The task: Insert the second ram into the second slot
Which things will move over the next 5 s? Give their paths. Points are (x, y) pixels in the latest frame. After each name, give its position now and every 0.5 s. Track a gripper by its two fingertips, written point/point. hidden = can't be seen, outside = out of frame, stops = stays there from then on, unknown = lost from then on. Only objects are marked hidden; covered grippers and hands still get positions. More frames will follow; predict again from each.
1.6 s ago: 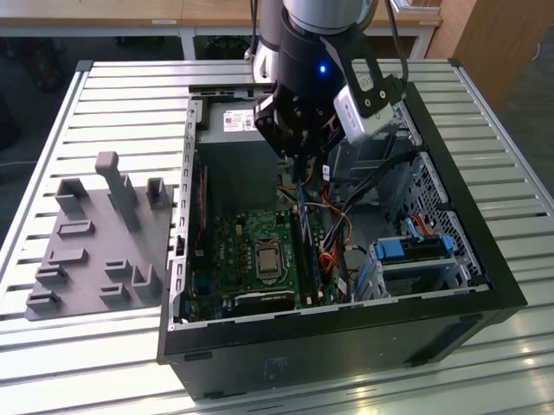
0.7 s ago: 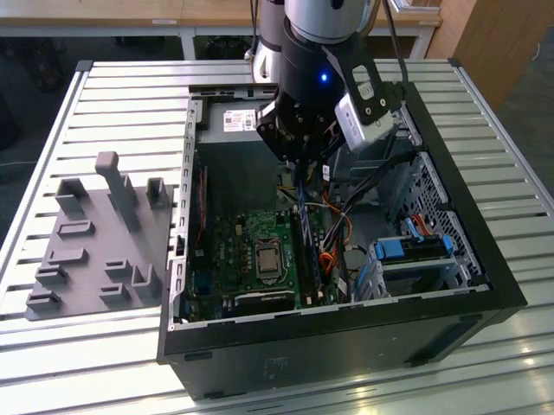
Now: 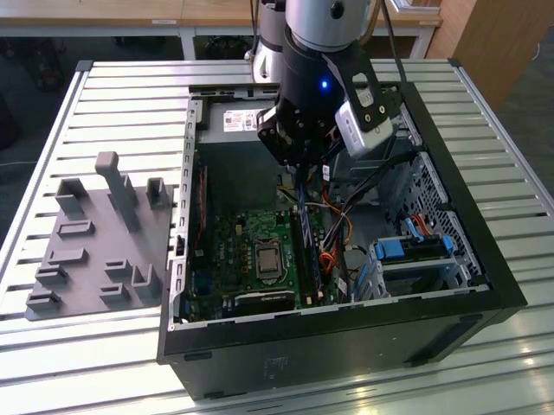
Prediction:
blue RAM stick: (303, 205) (303, 207) (303, 209) (303, 211) (303, 213) (303, 215) (302, 216) stops
black robot gripper: (297, 190)/(306, 189) (297, 192)/(306, 192) (297, 195)/(306, 194) (297, 197)/(306, 196) (297, 198)/(306, 198) (297, 200)/(305, 199) (296, 202)/(305, 201) stops

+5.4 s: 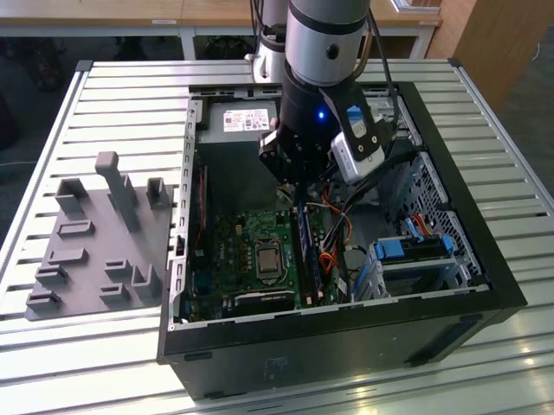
blue RAM stick: (302, 220) (302, 221) (302, 222) (301, 222) (301, 223) (301, 223) (302, 225) (302, 226) (303, 228) (303, 231) (303, 233)
black robot gripper: (296, 207)/(305, 206) (296, 207)/(305, 206) (296, 208)/(304, 207) (295, 208)/(304, 207) (295, 209)/(304, 208) (295, 209)/(304, 208) (296, 211)/(304, 211) (297, 214)/(305, 213) (298, 216)/(305, 215) (298, 219)/(306, 218) (298, 221)/(305, 220)

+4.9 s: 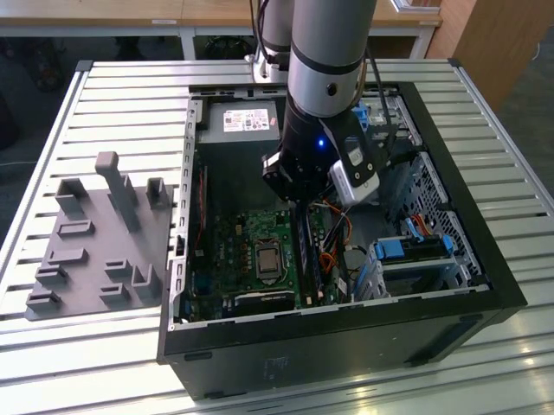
blue RAM stick: (303, 233) (302, 235) (302, 238) (303, 239) (304, 241) (305, 243) (306, 245) stops
black robot gripper: (298, 220)/(306, 220) (297, 223)/(305, 222) (297, 226)/(305, 225) (299, 228)/(306, 227) (300, 230)/(308, 229) (301, 232)/(309, 231) (302, 234)/(310, 233) stops

